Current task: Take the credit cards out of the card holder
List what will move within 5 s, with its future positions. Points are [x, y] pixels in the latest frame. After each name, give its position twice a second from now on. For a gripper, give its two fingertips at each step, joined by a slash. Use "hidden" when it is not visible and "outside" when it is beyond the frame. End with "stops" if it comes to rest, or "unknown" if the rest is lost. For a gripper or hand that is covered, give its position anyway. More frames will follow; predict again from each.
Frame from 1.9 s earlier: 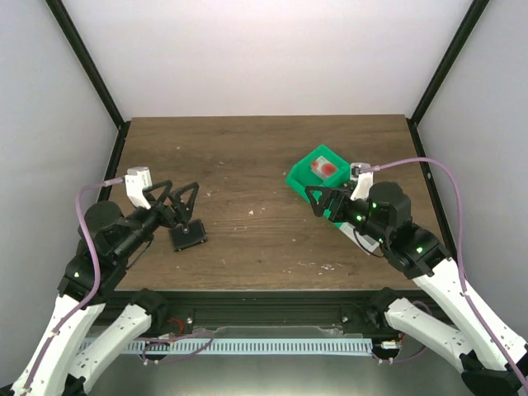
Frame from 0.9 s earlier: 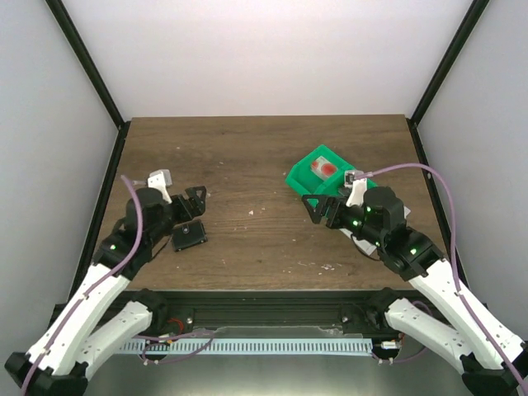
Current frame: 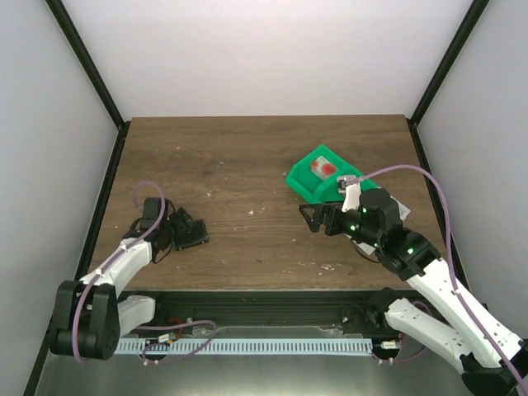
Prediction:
black card holder: [188, 235] [227, 240] [243, 242] stops
robot's left gripper: [170, 233]/[190, 217] [220, 219]/[233, 213] [228, 210]/[239, 206] [218, 237]/[227, 231] [225, 247]/[232, 241] [231, 246]/[235, 242] stops
robot's right gripper: [301, 207]/[326, 203] [301, 212]/[326, 207] [290, 224]/[306, 223] [271, 239]/[285, 238] [246, 232]/[256, 229] [245, 235]/[253, 233] [243, 234]/[252, 231] [243, 235]/[251, 232] [243, 237]/[251, 233] [245, 235]/[247, 234] [248, 237]/[248, 237]

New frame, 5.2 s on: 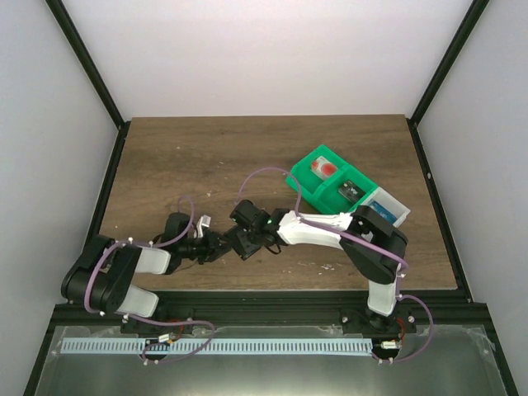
black card holder: [243, 242] [243, 242] [243, 242] [244, 241] [247, 242] [252, 247] [254, 253] [256, 254] [254, 253] [250, 252] [244, 256]
robot's left gripper: [231, 246]/[234, 242] [229, 246]/[233, 242] [230, 243]/[233, 239] [230, 240]/[234, 237] [232, 240]/[235, 236] [232, 240]/[235, 237] [243, 242]/[246, 240] [245, 245]/[248, 243] [242, 241]/[250, 236] [226, 238]/[240, 231] [225, 252]/[236, 247]
robot's right gripper: [246, 238]/[249, 236] [243, 234]/[248, 230] [242, 236]/[249, 231] [245, 235]/[249, 231] [249, 231]/[249, 231] [258, 240]/[258, 240] [254, 242]/[254, 242] [263, 241]/[263, 241] [266, 238]/[266, 238] [258, 238]/[258, 238] [263, 237]/[263, 237]

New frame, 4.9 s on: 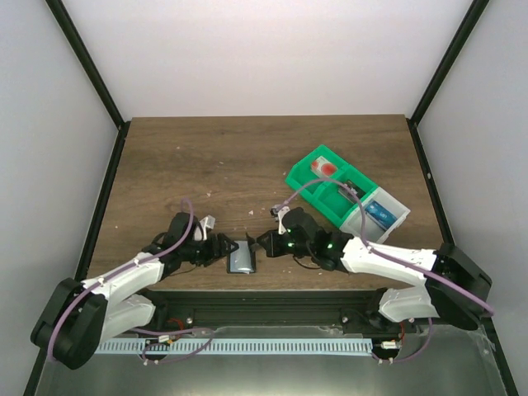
black card holder: [243, 256] [252, 255] stops
robot's left gripper: [226, 252]/[238, 246] [225, 253]/[233, 249] [235, 242]/[244, 235] [237, 246]/[247, 238] [236, 247]/[247, 240] [239, 248]/[250, 241] [249, 254]/[259, 247] [262, 250]/[269, 246] [264, 250]/[268, 249] [267, 247]/[271, 245] [256, 235]/[261, 232]
robot's right gripper: [259, 238]/[259, 238] [282, 243]/[282, 243] [286, 249]/[286, 249] [287, 250]/[287, 250] [286, 250]/[286, 250] [285, 249]/[285, 249] [285, 251]/[285, 251] [285, 250]/[285, 250] [284, 252]/[289, 251] [271, 255]/[275, 254] [263, 264]/[265, 263]

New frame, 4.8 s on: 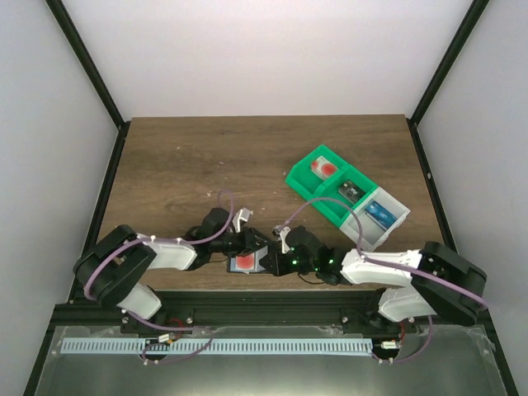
robot's left gripper: [265, 242]/[270, 239] [237, 236]/[242, 234] [233, 254]/[236, 253] [238, 261]/[238, 260] [237, 261]/[237, 261] [238, 260]/[238, 260] [238, 261]/[240, 260] [240, 258]/[240, 258] stops

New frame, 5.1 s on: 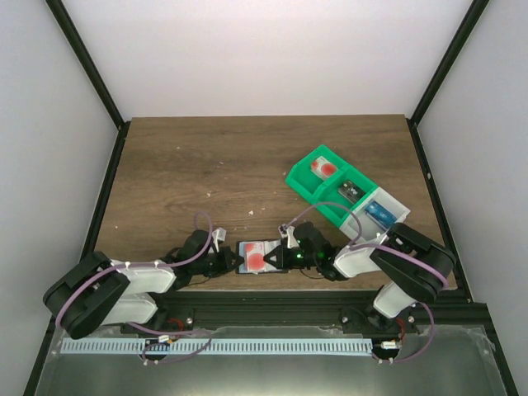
red and white credit card: [256, 257] [259, 257] [261, 258] [262, 259] [263, 260] [263, 260] [265, 256] [273, 254] [273, 265] [271, 268] [269, 253]
robot's left gripper: [243, 259]/[243, 259] [243, 259]/[243, 259] [239, 261]/[239, 261] [242, 255]/[244, 254] [253, 258]/[253, 258] [253, 258]/[253, 258] [251, 259]/[251, 259] [251, 242]/[261, 241] [252, 254]/[259, 257] [259, 262]/[259, 262] [253, 248]/[253, 248]
robot's right gripper: [265, 257]/[265, 257] [269, 259]/[269, 259] [274, 254]/[274, 254] [274, 256]/[274, 256] [272, 259]/[272, 259] [269, 261]/[272, 261] [273, 257]/[273, 257] [282, 252]/[282, 252] [280, 267]/[280, 267] [280, 272]/[281, 271] [280, 258]/[284, 255]

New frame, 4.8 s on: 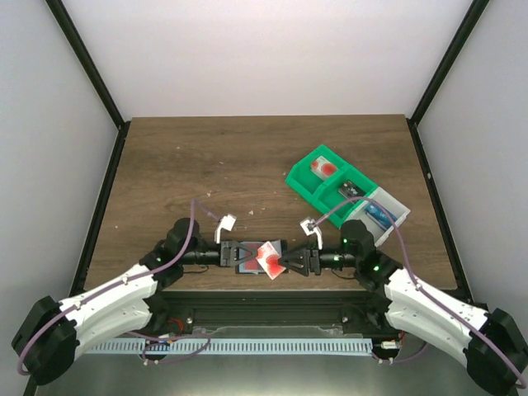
red and white credit card: [271, 260] [267, 240] [264, 232] [263, 231] [261, 225] [278, 199] [307, 172] [320, 168] [325, 165] stops
robot's left gripper: [257, 253]/[257, 253] [250, 233]/[250, 233] [248, 231]/[248, 231] [247, 231]/[247, 231] [244, 229]/[245, 228] [243, 233]/[253, 230] [240, 237]/[255, 240] [238, 241]/[254, 244] [236, 243]/[254, 246] [236, 243]/[254, 245] [233, 240]/[251, 243]
robot's right gripper: [279, 260]/[283, 254] [278, 244]/[283, 246] [276, 234]/[279, 236] [276, 233]/[277, 235] [273, 233]/[273, 233] [281, 209]/[281, 209] [320, 171]/[320, 171] [331, 166]/[331, 166] [331, 166]/[331, 166] [331, 162]/[331, 162] [333, 161]/[336, 164]

